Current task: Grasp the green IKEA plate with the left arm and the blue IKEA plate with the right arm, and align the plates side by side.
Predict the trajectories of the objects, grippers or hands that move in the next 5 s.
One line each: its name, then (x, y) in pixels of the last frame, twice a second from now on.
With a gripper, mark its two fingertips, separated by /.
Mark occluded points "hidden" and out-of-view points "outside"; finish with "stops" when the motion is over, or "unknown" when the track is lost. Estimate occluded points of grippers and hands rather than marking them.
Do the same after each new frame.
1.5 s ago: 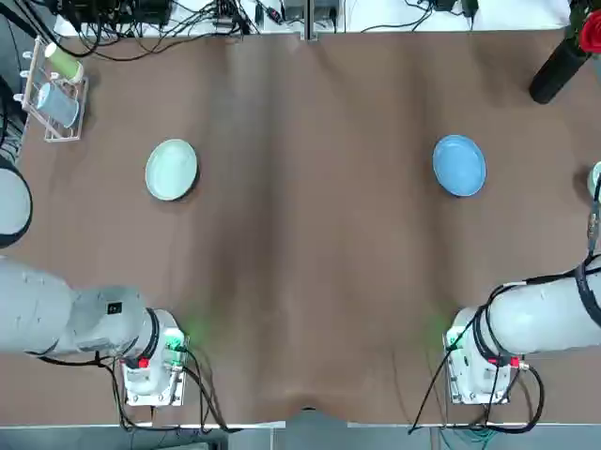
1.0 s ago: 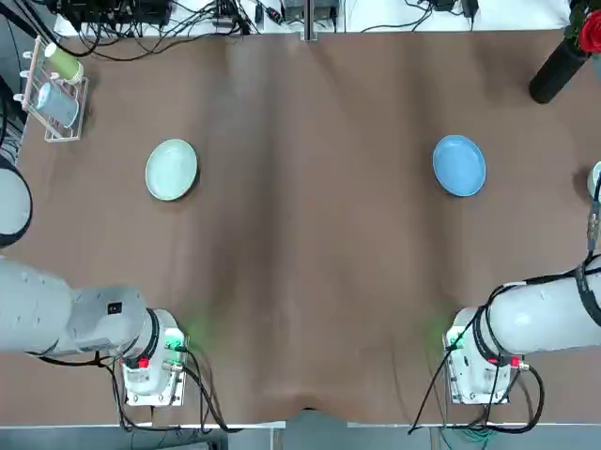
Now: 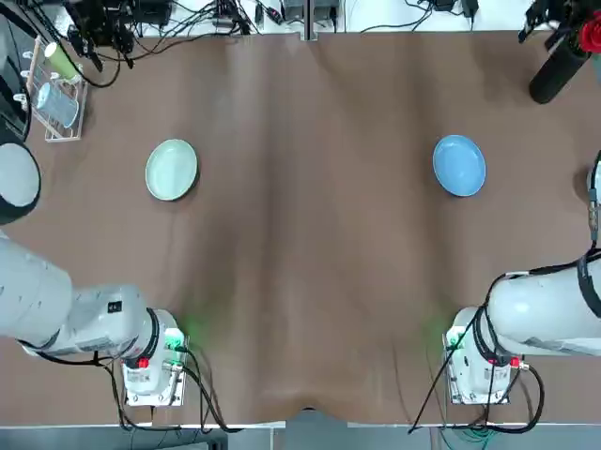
green plate: (172, 170) (172, 170) (172, 170) (172, 170) (172, 170) (172, 170) (173, 169) (175, 168) (185, 164) (195, 160) (201, 159)
blue plate: (459, 165) (459, 165) (459, 165) (459, 165) (459, 165) (455, 165) (441, 166) (424, 167) (415, 167) (408, 168) (396, 170)
left gripper: (101, 70)/(131, 67) (106, 100)/(135, 95) (110, 130)/(138, 124) (118, 154)/(144, 147) (127, 172)/(152, 165) (137, 184)/(161, 177) (144, 184)/(168, 178) (150, 183)/(174, 177) (161, 179)/(184, 172) (171, 174)/(195, 166) (178, 172)/(201, 165)
right gripper: (519, 41)/(546, 50) (506, 80)/(528, 88) (493, 119)/(511, 125) (484, 141)/(499, 148) (476, 153)/(490, 159) (467, 160)/(480, 165) (452, 161)/(465, 165) (435, 161)/(447, 166) (427, 161)/(439, 165) (421, 160)/(432, 165) (410, 160)/(422, 165)

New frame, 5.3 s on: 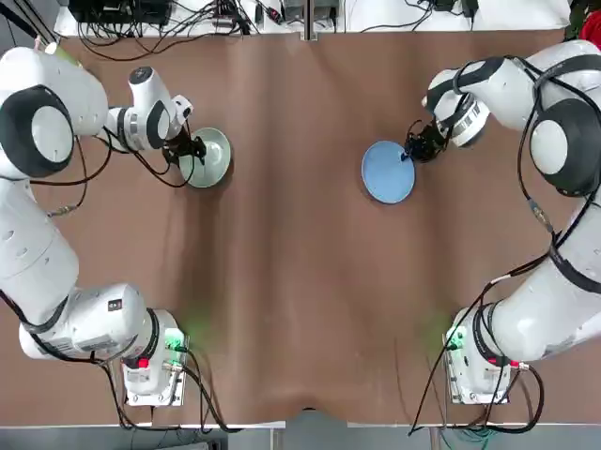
green plate: (205, 157) (211, 156) (216, 155) (217, 155) (221, 154) (227, 151) (231, 149) (233, 148) stops
blue plate: (388, 172) (368, 173) (352, 172) (340, 169) (330, 167) (317, 160) (308, 154) (300, 153) (292, 153) stops
left gripper: (181, 171)/(205, 164) (187, 165)/(210, 158) (192, 167)/(214, 160) (193, 174)/(214, 167) (198, 170)/(220, 161) (205, 167)/(226, 158) (209, 165)/(231, 157) (211, 164)/(233, 155) stops
right gripper: (401, 158)/(413, 165) (383, 158)/(394, 166) (368, 157)/(378, 166) (355, 157)/(366, 167) (346, 156)/(357, 165) (334, 150)/(344, 160) (325, 146)/(335, 157) (318, 146)/(328, 157) (311, 147)/(321, 158) (308, 146)/(318, 158) (305, 142)/(317, 157)

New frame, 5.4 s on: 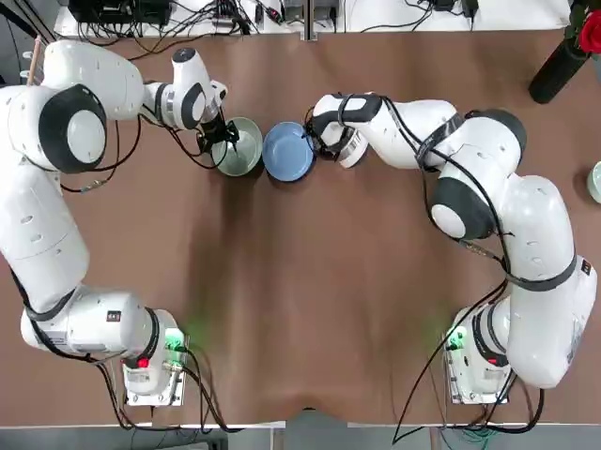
left gripper: (214, 160)/(237, 152) (211, 159)/(233, 151) (196, 137)/(221, 130) (168, 84)/(197, 78) (152, 49)/(182, 44) outside outside outside outside outside outside
right gripper: (302, 137)/(316, 157) (305, 131)/(320, 153) (312, 116)/(326, 137) (319, 90)/(334, 111) (341, 69)/(358, 85) (396, 60)/(417, 67) (467, 43)/(495, 42) (515, 12)/(550, 10) outside outside outside

